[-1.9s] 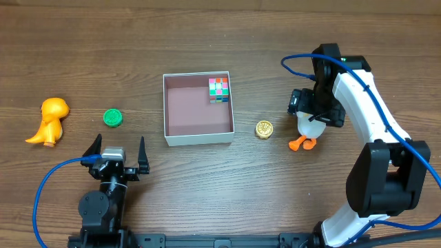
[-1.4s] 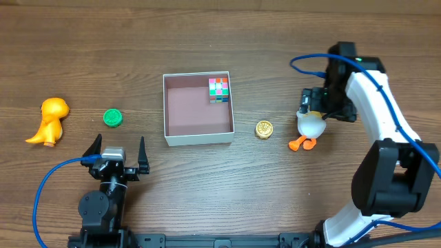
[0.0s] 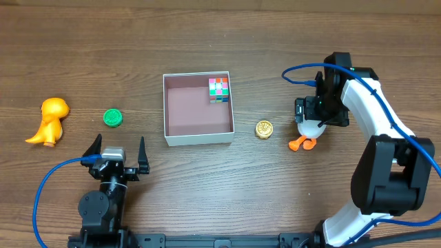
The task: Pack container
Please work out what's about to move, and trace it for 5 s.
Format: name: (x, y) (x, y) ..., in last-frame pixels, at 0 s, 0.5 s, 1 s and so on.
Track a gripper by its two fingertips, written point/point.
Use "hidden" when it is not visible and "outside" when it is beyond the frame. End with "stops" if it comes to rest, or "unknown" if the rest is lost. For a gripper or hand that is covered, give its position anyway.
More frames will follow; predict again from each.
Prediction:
white plush duck with orange feet: (310, 125) (310, 125) (311, 124) (287, 86) (233, 79) (219, 93) (219, 97) (219, 96) (218, 102) stops
robot's right gripper: (297, 121)/(328, 122) (296, 125)/(323, 127) (304, 125)/(318, 126) (291, 76)/(302, 79) (220, 86)/(233, 82) (211, 101)/(224, 96) (214, 102)/(226, 97) (212, 102)/(225, 97) (212, 110)/(226, 105) stops

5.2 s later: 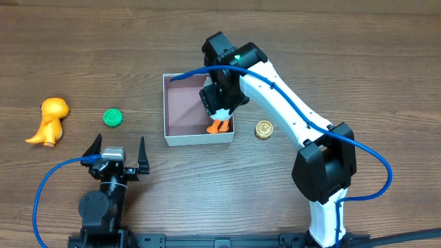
white plush duck with orange feet: (219, 105) (216, 111) (214, 116) (214, 116) (215, 116) (217, 115) (219, 115) (222, 115) stops
robot's right gripper: (207, 111)/(228, 104) (206, 111)/(229, 103) (205, 111)/(229, 102) (197, 104)/(200, 103) (194, 117)/(196, 116) (202, 113)/(204, 112) (205, 112)/(207, 111) (200, 103)/(208, 99) (230, 76)/(230, 76) (269, 94)/(269, 94) (253, 115)/(253, 115)

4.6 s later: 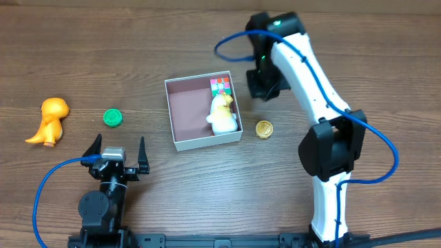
white plush duck with orange feet: (223, 115) (223, 115) (223, 115) (223, 115) (222, 115) (221, 115) (218, 115) (215, 115) stops
robot's right gripper: (265, 100)/(265, 100) (251, 115)/(251, 115) (251, 122)/(251, 122) (248, 126)/(248, 126) (245, 125)/(245, 125) (241, 126)/(241, 126) (238, 123)/(238, 123) (233, 120)/(233, 120) (240, 116)/(240, 116) (246, 90)/(246, 90) (237, 83)/(237, 83)

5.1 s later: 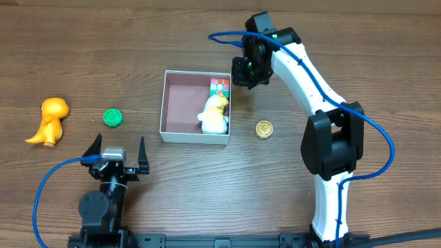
robot's right gripper: (235, 83)/(235, 83) (231, 84)/(231, 84) (231, 84)/(231, 84) (231, 82)/(231, 82) (229, 83)/(229, 83) (233, 81)/(233, 81) (263, 63)/(266, 64) (269, 60)/(302, 67) (288, 54)/(326, 64) (290, 100)/(322, 120) (278, 109)/(310, 122)

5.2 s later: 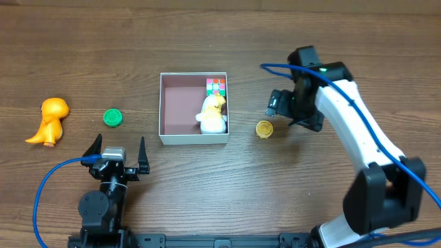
robot's right gripper: (271, 116)/(303, 125) (259, 122)/(291, 127) (258, 121)/(290, 124) (257, 127)/(289, 128) (252, 130)/(282, 130) (251, 131)/(282, 130) (251, 133)/(282, 132) (251, 132)/(281, 131) (253, 132)/(278, 131) (255, 132)/(274, 131) (258, 133)/(273, 132)

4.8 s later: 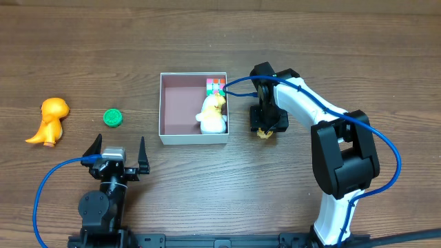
gold round toy disc: (265, 130) (265, 113) (266, 100) hidden hidden hidden hidden hidden hidden hidden (172, 94)
robot's right gripper: (257, 132)/(273, 131) (259, 133)/(275, 132) (251, 88)/(269, 87) (194, 86)/(212, 82) (184, 82)/(200, 78) (184, 92)/(200, 88) (183, 88)/(198, 84) (185, 95)/(200, 91) (187, 93)/(202, 88) (185, 93)/(205, 88) (184, 89)/(205, 83)

